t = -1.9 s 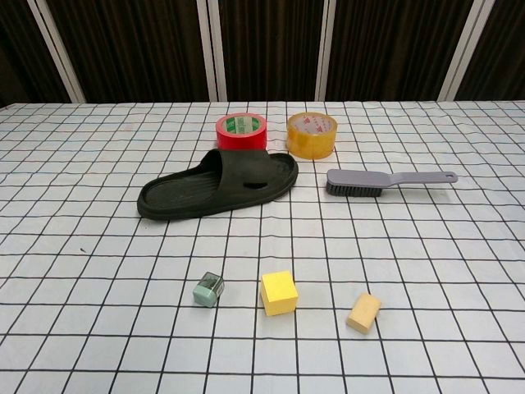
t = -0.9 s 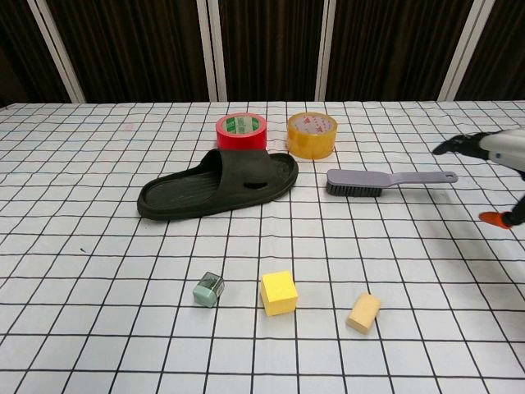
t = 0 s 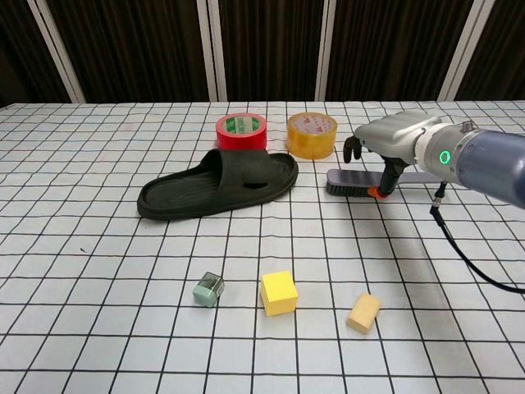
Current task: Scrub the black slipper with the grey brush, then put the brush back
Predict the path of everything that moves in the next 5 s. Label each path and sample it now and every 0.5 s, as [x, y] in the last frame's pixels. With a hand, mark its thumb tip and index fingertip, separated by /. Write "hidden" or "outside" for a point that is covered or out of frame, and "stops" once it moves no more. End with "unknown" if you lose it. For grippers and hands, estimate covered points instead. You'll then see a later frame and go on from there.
grey brush: [387, 181] [387, 181] [387, 182] [385, 182] [381, 180] [370, 168] [338, 148] [303, 141] [270, 143] [238, 150] [247, 153]
left robot hand: outside outside outside outside outside outside [80, 240]/[127, 163] [117, 234]/[160, 168] [147, 236]/[186, 183] [148, 242]/[186, 194] [145, 242]/[183, 195]
right robot hand: [369, 190]/[347, 160] [366, 194]/[344, 166] [367, 193]/[349, 169] [369, 195]/[354, 174] [364, 193]/[351, 171] [350, 180]/[337, 157] [316, 160]/[303, 135] [281, 153]/[269, 127] [246, 154]/[235, 128] [215, 162]/[204, 135] [223, 164]/[214, 137]

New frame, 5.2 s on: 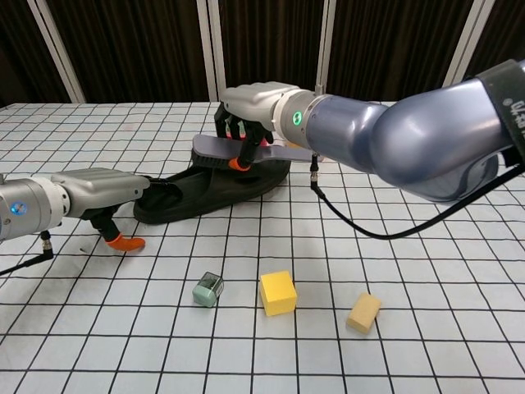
grey brush: [253, 154] [284, 152] [287, 152] [258, 159] [272, 163] [294, 161] [310, 151] [318, 132] [391, 159] [433, 195] [440, 205]
left robot hand: [144, 242]/[181, 195] [144, 242]/[181, 195] [146, 243]/[182, 196] [148, 245]/[184, 196] [147, 245]/[184, 196] [146, 245]/[184, 196] [144, 243]/[184, 186] [136, 240]/[183, 159] [91, 216]/[135, 114] outside outside
right robot hand: [231, 163]/[221, 137] [261, 162]/[253, 137] [265, 164]/[255, 138] [236, 172]/[225, 145] [249, 175]/[238, 150] [270, 173]/[260, 147] [287, 162]/[276, 136] [295, 142]/[285, 113] [367, 171]/[356, 142] [410, 207]/[394, 180] [416, 212]/[391, 183]

